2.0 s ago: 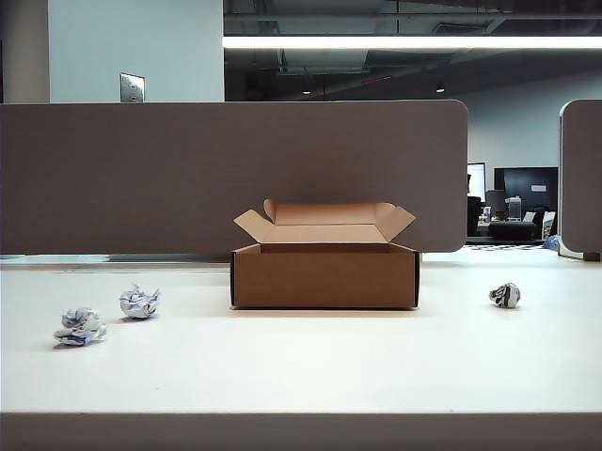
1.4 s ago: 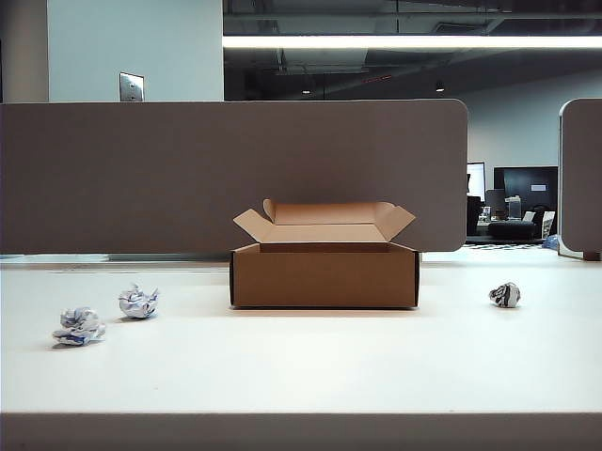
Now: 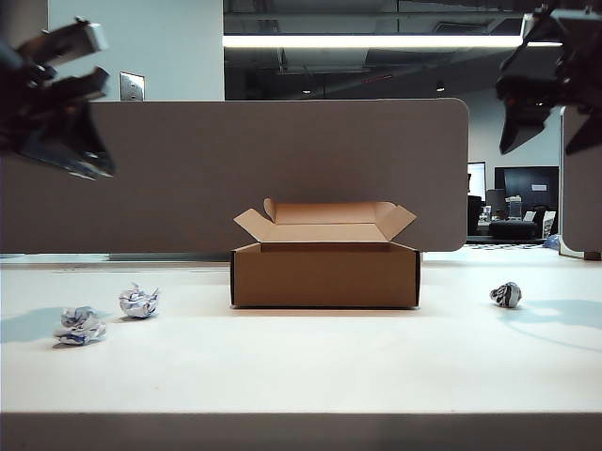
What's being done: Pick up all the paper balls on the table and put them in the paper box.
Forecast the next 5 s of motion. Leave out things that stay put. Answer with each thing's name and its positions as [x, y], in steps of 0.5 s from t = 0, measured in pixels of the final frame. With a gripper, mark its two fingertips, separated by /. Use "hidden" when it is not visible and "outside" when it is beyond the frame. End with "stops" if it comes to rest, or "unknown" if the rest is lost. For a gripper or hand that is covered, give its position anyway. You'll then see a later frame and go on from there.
robot's left gripper: [97, 175]/[115, 172] [113, 251]/[149, 259] [127, 276]/[168, 279] [143, 279]/[192, 281] [127, 300]/[177, 302] [120, 307]/[171, 310] [121, 307]/[171, 309] [121, 307]/[171, 309] [126, 312]/[164, 312] [128, 311]/[163, 311] [132, 310]/[161, 311]
robot's right gripper: [503, 151]/[567, 152] [502, 200]/[569, 205] [498, 209]/[564, 214] [495, 219]/[560, 225] [479, 210]/[540, 216] [461, 255]/[522, 258] [473, 294]/[527, 293] [476, 295]/[525, 294] [488, 298]/[517, 297] stops

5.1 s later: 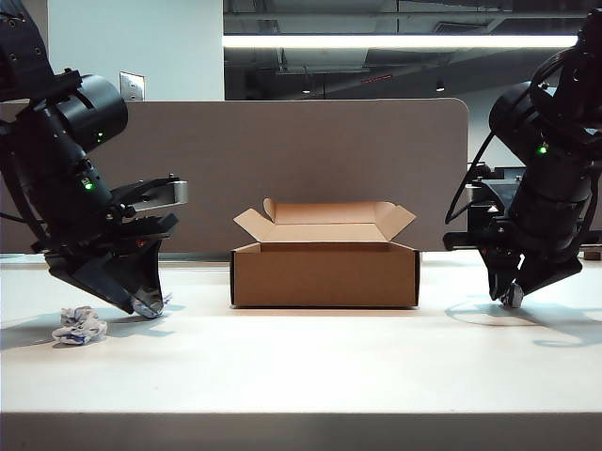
white and blue paper ball: [150, 303] [154, 302] [155, 302] [153, 302] [152, 303] [152, 303] [156, 296] [165, 280] [174, 263] [214, 201] [259, 161]
black and white paper ball: [511, 295] [511, 295] [511, 295] [511, 295] [511, 295] [511, 295] [511, 295] [511, 295] [512, 295] [490, 239] [405, 167]
robot's left gripper: [133, 310]/[159, 310] [134, 310]/[158, 310] [134, 310]/[158, 310] [149, 293]/[182, 291] [142, 293]/[178, 293] [144, 309]/[177, 309] [141, 311]/[175, 312] [146, 313]/[167, 313] [171, 278]/[188, 277] [217, 202]/[233, 197] [261, 177]/[290, 167]
robot's right gripper: [492, 298]/[512, 297] [494, 298]/[510, 297] [494, 298]/[510, 297] [494, 298]/[510, 297] [494, 298]/[510, 297] [495, 298]/[511, 297] [495, 298]/[511, 298] [496, 298]/[509, 298] [498, 297]/[507, 297] [477, 242]/[486, 242] [383, 155]/[391, 157]

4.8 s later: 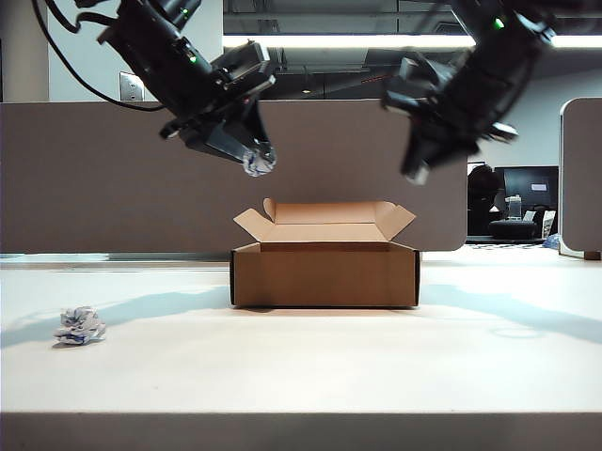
black and white paper ball: [416, 172] [391, 161] hidden hidden hidden hidden hidden hidden hidden hidden hidden
robot's left gripper: [256, 165]/[271, 160] [269, 181]/[296, 171] [266, 187]/[294, 177] [141, 210]/[173, 207] [74, 248]/[110, 247] [67, 302]/[106, 309] [63, 296]/[104, 304] [57, 309]/[102, 314] [58, 311]/[106, 314] [58, 329]/[103, 332] [71, 328]/[94, 329]
robot's right gripper: [406, 174]/[413, 175] [370, 154]/[385, 159] [353, 144]/[377, 155] [436, 183]/[472, 182] [446, 187]/[482, 184] stops

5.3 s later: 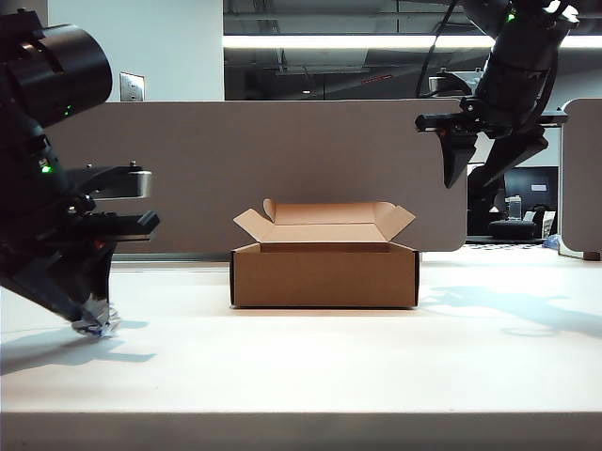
white and blue paper ball: [96, 319] [175, 217] [232, 155] hidden hidden hidden hidden hidden hidden hidden hidden
robot's left gripper: [78, 321]/[102, 322] [178, 159]/[198, 154] [241, 179]/[259, 173] [253, 176]/[286, 163] [223, 93]/[226, 92] outside outside outside outside outside outside
robot's right gripper: [448, 185]/[482, 183] [448, 185]/[482, 183] [447, 185]/[481, 183] [447, 185]/[481, 183] [469, 110]/[470, 110] outside outside outside outside outside outside

